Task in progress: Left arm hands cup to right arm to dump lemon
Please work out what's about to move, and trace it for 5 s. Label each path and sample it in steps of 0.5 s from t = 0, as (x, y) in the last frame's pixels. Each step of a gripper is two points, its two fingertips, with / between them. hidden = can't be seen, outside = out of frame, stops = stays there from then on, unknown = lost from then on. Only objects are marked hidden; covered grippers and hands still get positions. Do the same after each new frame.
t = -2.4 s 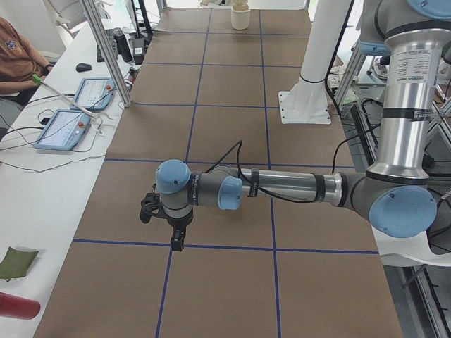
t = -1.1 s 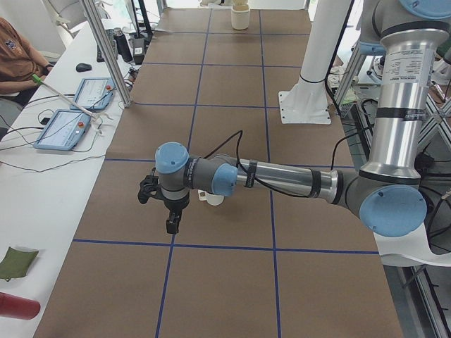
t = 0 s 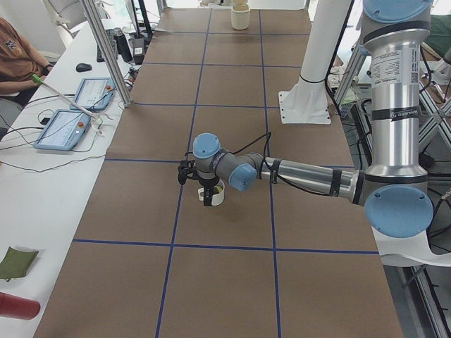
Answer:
white cup with handle: (214, 194) (214, 194) (213, 193) (207, 182) (195, 162) (191, 135) (188, 106) (186, 84) (185, 78) (191, 75) (200, 73)
robot's left gripper: (208, 203)/(211, 183) (211, 208)/(213, 189) (209, 207)/(210, 194) (212, 188)/(212, 187) (199, 169)/(198, 169) (187, 136)/(187, 135) (189, 103)/(189, 103) (184, 87)/(184, 86) (184, 80)/(184, 80) (189, 78)/(189, 77) (199, 75)/(199, 74)
robot's right gripper: (221, 5)/(222, 1) (221, 5)/(221, 1) (220, 4)/(220, 0) (220, 4)/(220, 0) (217, 5)/(217, 1) (212, 14)/(209, 10) (203, 23)/(198, 19) (198, 35)/(191, 30) (204, 49)/(196, 42) (212, 60)/(203, 53) (214, 64)/(205, 57)

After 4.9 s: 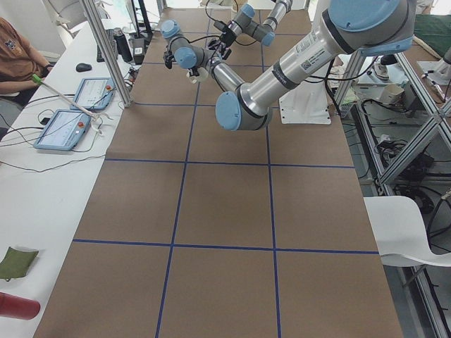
white cup with handle: (199, 73) (203, 71) (207, 70) (209, 69) (209, 67) (209, 66) (209, 66) (209, 67) (207, 60) (205, 43) (212, 24)
robot's left gripper: (197, 76)/(197, 75) (202, 73)/(202, 72) (206, 71)/(206, 70) (209, 70)/(208, 70) (209, 69)/(209, 68) (210, 67)/(210, 66) (210, 67)/(210, 66) (208, 70)/(207, 59) (198, 71)/(197, 56) (190, 76)/(188, 61) (188, 78)/(186, 63)
robot's right gripper: (214, 63)/(205, 56) (215, 66)/(206, 58) (214, 68)/(204, 60) (213, 68)/(204, 61) (213, 69)/(204, 62) (213, 69)/(204, 62) (212, 70)/(204, 62) (212, 70)/(204, 63) (209, 67)/(202, 61) (200, 47)/(195, 40) (208, 24)/(206, 20)

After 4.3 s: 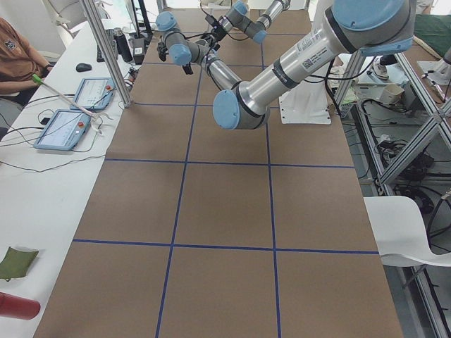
white cup with handle: (202, 49) (209, 30) (217, 11) (225, 4) (235, 5) (242, 5) stops
robot's left gripper: (191, 74)/(189, 59) (188, 78)/(186, 63) (188, 79)/(186, 63) (187, 79)/(185, 64) (187, 79)/(185, 64) (187, 78)/(185, 63) (184, 78)/(184, 63) (172, 81)/(175, 66) (161, 88)/(167, 74) (157, 92)/(165, 78) (157, 92)/(165, 78)
robot's right gripper: (202, 56)/(196, 49) (205, 31)/(202, 26) (216, 13)/(213, 9) (226, 5)/(224, 5) (238, 5)/(236, 7) (243, 4)/(242, 8) (243, 2)/(244, 8) outside/(243, 7) outside/(242, 6) outside/(241, 5) outside/(241, 3)

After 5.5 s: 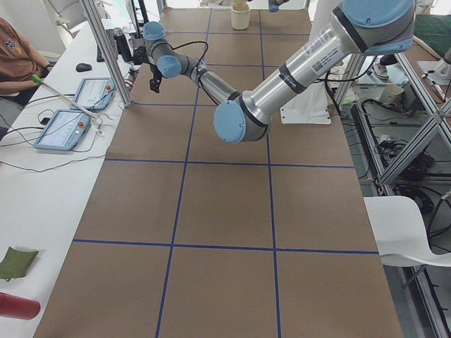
robot's right gripper: outside/(240, 2) outside/(240, 1) outside/(238, 0) outside outside outside outside outside/(241, 1) outside/(241, 2) outside outside

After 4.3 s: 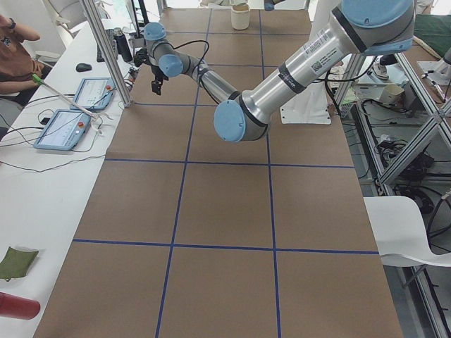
white cup with handle: hidden hidden hidden (193, 16) (186, 37) (191, 49) (192, 55) (193, 61) stops
robot's left gripper: (159, 94)/(166, 81) (160, 96)/(167, 83) (161, 98)/(168, 84) (164, 96)/(171, 83) (173, 85)/(178, 70) (182, 78)/(186, 63) (183, 72)/(187, 57) (183, 70)/(187, 56) (185, 69)/(188, 57) (188, 69)/(190, 59) (191, 69)/(193, 60)
robot's right gripper: outside/(235, 1) outside outside (193, 18)/(189, 12) (185, 45)/(182, 36) (186, 60)/(184, 49) (189, 66)/(187, 54) (192, 70)/(190, 57) stops

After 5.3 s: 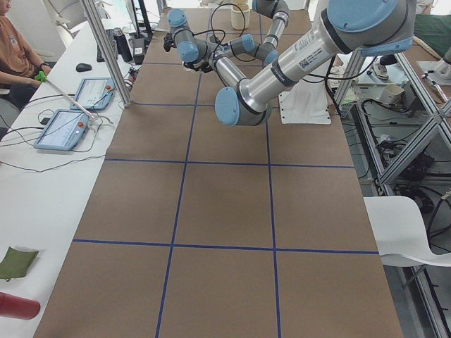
white cup with handle: (194, 62) (194, 62) (194, 62) (194, 62) (193, 62) (193, 62) (175, 71) (156, 80) (137, 90) (147, 116) (159, 145)
robot's left gripper: (192, 69)/(194, 61) (192, 68)/(193, 62) (192, 68)/(193, 63) (192, 69)/(193, 64) (192, 67)/(192, 66) (192, 66)/(192, 65) (183, 66)/(183, 65) (161, 70)/(161, 69) (137, 89)/(137, 88) (127, 112)/(127, 111) (133, 155)/(133, 154)
robot's right gripper: (193, 69)/(191, 57) (194, 70)/(192, 57) (194, 70)/(192, 57) (194, 70)/(192, 57) (194, 70)/(192, 57) (195, 70)/(192, 56) (195, 70)/(192, 56) (194, 69)/(192, 55) (183, 59)/(180, 47) (177, 40)/(173, 32) (182, 20)/(181, 15)

